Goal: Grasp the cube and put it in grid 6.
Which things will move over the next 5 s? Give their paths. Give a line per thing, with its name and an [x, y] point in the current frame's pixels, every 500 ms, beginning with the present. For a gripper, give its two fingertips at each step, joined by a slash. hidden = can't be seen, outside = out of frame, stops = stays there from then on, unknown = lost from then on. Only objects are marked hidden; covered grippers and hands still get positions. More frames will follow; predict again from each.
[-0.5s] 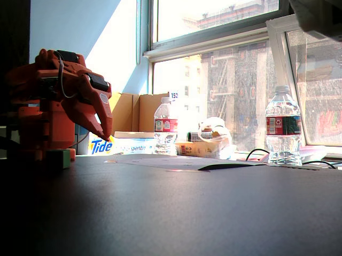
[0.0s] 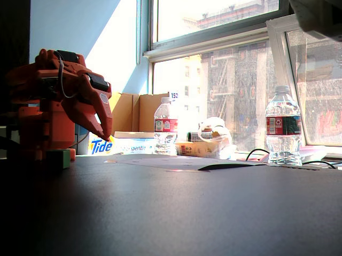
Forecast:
orange robot gripper: [107, 141]/[109, 139] [107, 141]/[109, 139] [106, 141]/[108, 139] [101, 142]/[103, 140] [88, 143]/[90, 143] [69, 145]/[73, 148] [57, 149]/[62, 153] [56, 155]/[61, 158] [56, 161]/[61, 163] [56, 162]/[60, 164] [55, 162]/[59, 165]

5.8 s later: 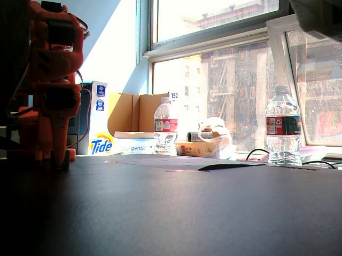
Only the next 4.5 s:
green cube: [58, 159] [99, 140] [140, 120] [157, 129] [157, 152] [158, 154] stops
orange robot gripper: [55, 163]/[58, 166] [95, 144]/[104, 146] [134, 126]/[149, 126] [150, 135]/[167, 134] [145, 155]/[163, 152] [123, 141]/[140, 128] [100, 126]/[116, 104] [87, 143]/[95, 132] [80, 158]/[82, 156] [80, 158]/[82, 156]

